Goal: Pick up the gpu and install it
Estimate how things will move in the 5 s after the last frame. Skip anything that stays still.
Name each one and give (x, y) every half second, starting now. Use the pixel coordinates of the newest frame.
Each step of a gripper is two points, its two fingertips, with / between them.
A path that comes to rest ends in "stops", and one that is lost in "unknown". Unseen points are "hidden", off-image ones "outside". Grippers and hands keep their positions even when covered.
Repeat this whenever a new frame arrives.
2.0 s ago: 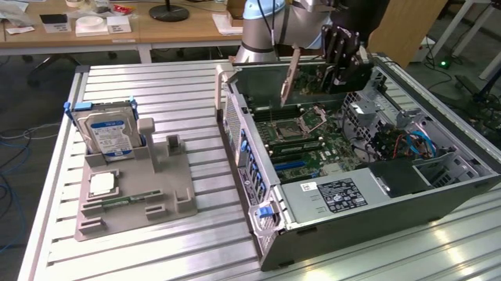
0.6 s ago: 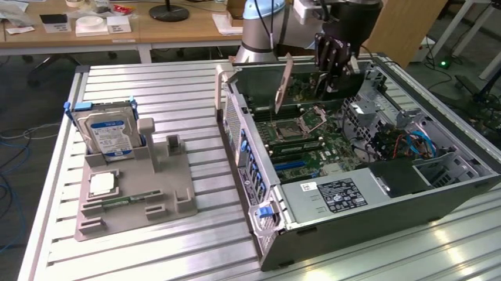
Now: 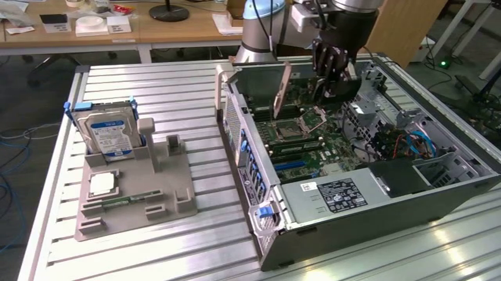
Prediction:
graphics card with metal bracket: (318, 91) (315, 94) (312, 98) (309, 102) (308, 106) (306, 110) (304, 112) (304, 114) (303, 116) stops
gripper: (318, 98)/(322, 104) (316, 101)/(320, 108) (311, 105)/(315, 112) (308, 109)/(312, 116) (308, 115)/(312, 121) (306, 117)/(310, 124) (305, 120)/(309, 127) (305, 122)/(309, 128) (305, 123)/(308, 130) (305, 126)/(308, 133) (304, 129)/(308, 135)

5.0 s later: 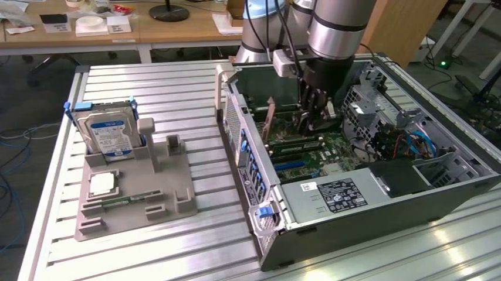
graphics card with metal bracket: (303, 119) (302, 122) (302, 125) (302, 128) (301, 130) (300, 133) (299, 136) (298, 138) (297, 140) (296, 143) (294, 145)
gripper: (304, 129)/(308, 135) (304, 131)/(307, 137) (304, 134)/(307, 140) (303, 137)/(306, 143) (302, 139)/(305, 146) (300, 142)/(303, 148) (300, 144)/(303, 151) (299, 146)/(302, 153) (299, 149)/(302, 155) (298, 151)/(301, 158) (296, 153)/(299, 160)

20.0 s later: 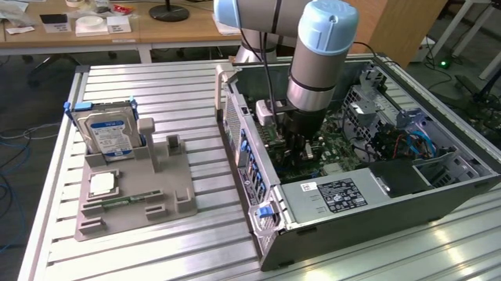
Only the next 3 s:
gripper: (288, 160)/(292, 169) (290, 155)/(294, 164) (292, 150)/(296, 159) (295, 144)/(299, 153) (295, 142)/(300, 151) (297, 145)/(298, 148) (297, 146)/(298, 147)

